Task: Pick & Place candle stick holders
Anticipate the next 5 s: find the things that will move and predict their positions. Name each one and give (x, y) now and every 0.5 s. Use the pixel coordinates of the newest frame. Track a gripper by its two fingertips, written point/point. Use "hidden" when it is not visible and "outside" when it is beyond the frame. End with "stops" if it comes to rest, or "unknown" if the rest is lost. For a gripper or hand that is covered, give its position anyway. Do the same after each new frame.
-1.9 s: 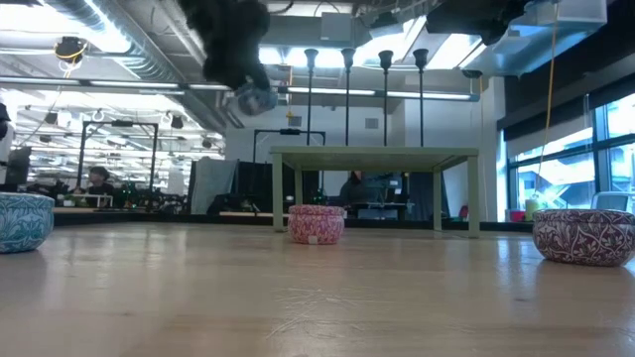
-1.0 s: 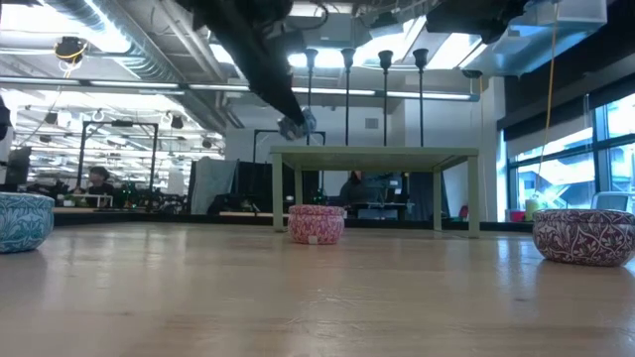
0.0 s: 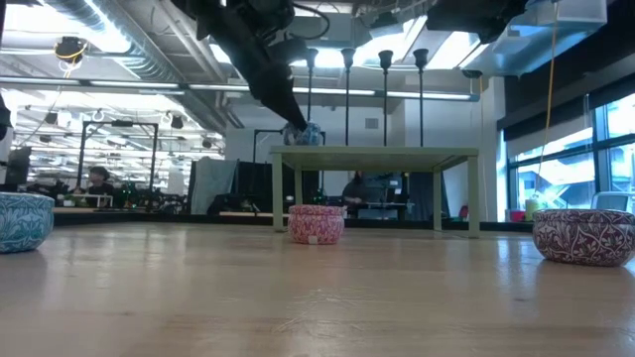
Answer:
teal patterned candle holder: (12, 223) (12, 223) (12, 223) (12, 223) (12, 223) (12, 223) (14, 222) (19, 218) (25, 217) (34, 223) (37, 224)
robot's left gripper: (301, 126)/(304, 128) (303, 121)/(307, 126) (311, 101)/(313, 108) (247, 68)/(233, 45) (99, 92)/(61, 40) (25, 153)/outside (20, 122)/outside (10, 191)/outside (29, 212)/outside (56, 213)/(5, 204) (43, 236)/outside
robot's right gripper: (428, 18)/(427, 27) (428, 18)/(427, 27) (428, 18)/(427, 27) (429, 19)/(427, 28) (417, 30)/(416, 35) (410, 37)/(412, 39) (411, 29)/(409, 35) (411, 29)/(410, 38) stops

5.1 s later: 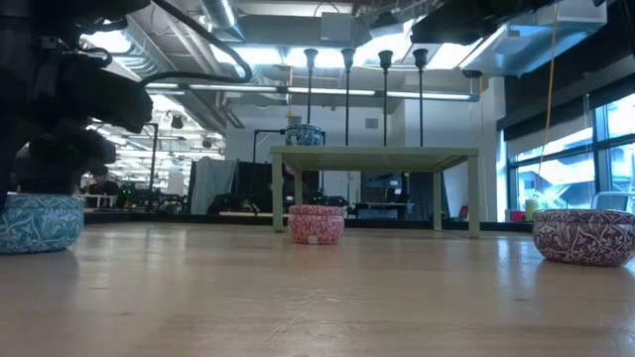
teal patterned candle holder: (38, 224) (219, 113) (332, 67) (348, 109) (346, 123) (346, 126) (348, 131) (349, 134) stops
robot's left gripper: (43, 236)/outside (222, 138)/(211, 118) (329, 82)/(334, 76) (349, 116)/(351, 121) (341, 128)/(346, 131) (343, 130)/(346, 134) (346, 137)/(349, 142) (347, 136)/(351, 142) (346, 131)/(348, 142) (344, 86)/(344, 99) (279, 24)/(280, 14)
robot's right gripper: (412, 32)/(410, 40) (412, 32)/(410, 40) (412, 32)/(411, 41) (412, 32)/(411, 44) (400, 50)/(401, 61) (375, 73)/(379, 76) (358, 102)/(360, 102) (353, 113)/(355, 114) (355, 114)/(356, 115) (363, 86)/(365, 86) (402, 17)/(402, 20)

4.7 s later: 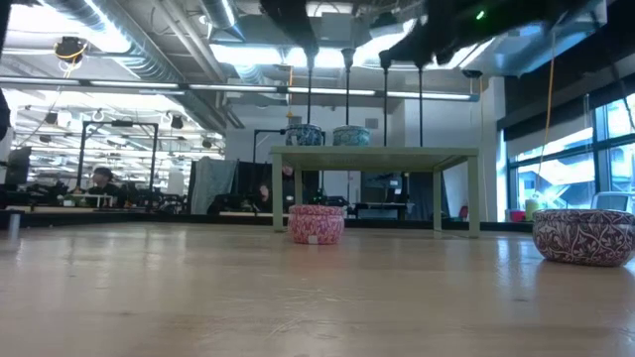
pink patterned candle holder: (316, 224) (316, 224) (316, 224) (316, 224) (316, 224) (316, 224) (316, 224) (315, 224) (307, 224) (299, 224) (299, 224)
robot's left gripper: (313, 54)/(317, 57) (266, 34)/(266, 21) (266, 104)/(261, 86) (265, 107)/(261, 91) (265, 107)/(262, 91) (265, 107)/(262, 91) (265, 107)/(261, 91) (265, 107)/(261, 90) (265, 107)/(261, 90) (254, 123)/(247, 107) (247, 164)/(242, 157)
robot's right gripper: (379, 60)/(380, 61) (406, 19)/(405, 27) (375, 90)/(372, 108) (326, 173)/(328, 175) (319, 179)/(319, 186) (316, 202)/(317, 206) (314, 202)/(314, 207) (321, 213)/(320, 214) (322, 212)/(320, 216) (306, 198)/(301, 197) (303, 196)/(300, 195)

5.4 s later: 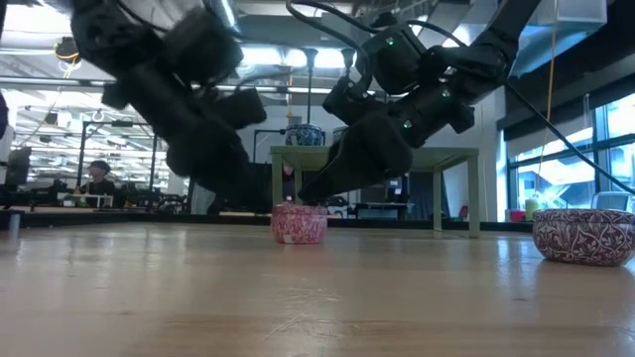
pink patterned candle holder: (299, 224) (315, 224) (319, 224) (324, 224) (358, 160) (391, 113) (394, 117) (389, 124) (390, 126) (392, 129) (394, 130)
robot's left gripper: (267, 211)/(266, 212) (284, 219)/(284, 218) (287, 217)/(287, 216) (286, 215)/(286, 214) (284, 153)/(284, 150) (285, 136)/(284, 133) (292, 125)/(292, 122) stops
robot's right gripper: (304, 196)/(301, 196) (307, 216)/(305, 213) (313, 229)/(311, 225) (313, 230)/(311, 226) (355, 188)/(346, 192) (391, 96)/(397, 99) (385, 127)/(395, 127) (379, 128)/(389, 130) (380, 129)/(389, 128) (384, 134)/(391, 134) (383, 134)/(391, 134)

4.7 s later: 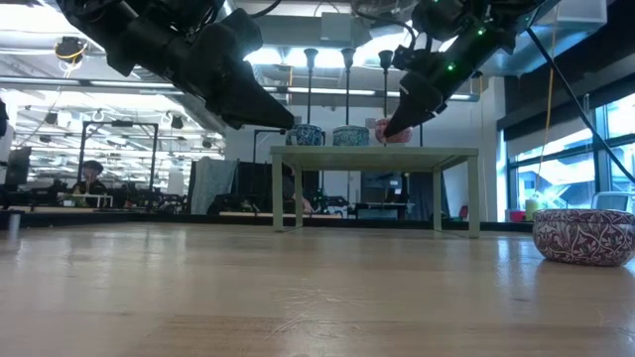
maroon patterned candle holder: (585, 237) (585, 237) (585, 237) (585, 237) (585, 237) (585, 237) (585, 237) (585, 237) (584, 235) (578, 228) (573, 220)
robot's right gripper: (385, 135)/(392, 134) (385, 135)/(393, 134) (385, 135)/(393, 135) (385, 134)/(392, 138) (385, 136)/(394, 138) (382, 133)/(392, 136) (381, 127)/(391, 130) (407, 68)/(402, 83) (575, 63)/(510, 107) outside/(541, 183) (622, 223)/(530, 222)

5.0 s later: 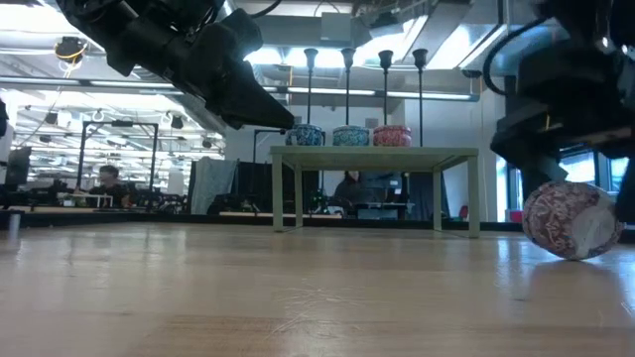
maroon patterned candle holder: (573, 220) (570, 220) (602, 239) (606, 239) (610, 239) (594, 236) (566, 177) (490, 99) (436, 108) (436, 120) (437, 131)
robot's right gripper: (622, 223)/(530, 222) (617, 215)/(529, 218) (632, 207)/(537, 221) outside/(549, 236) outside/(559, 239) outside/(556, 237) (598, 181)/(537, 193) (497, 83)/(481, 78) (438, 109)/(435, 108) (429, 129)/(431, 131) (435, 131)/(436, 135)

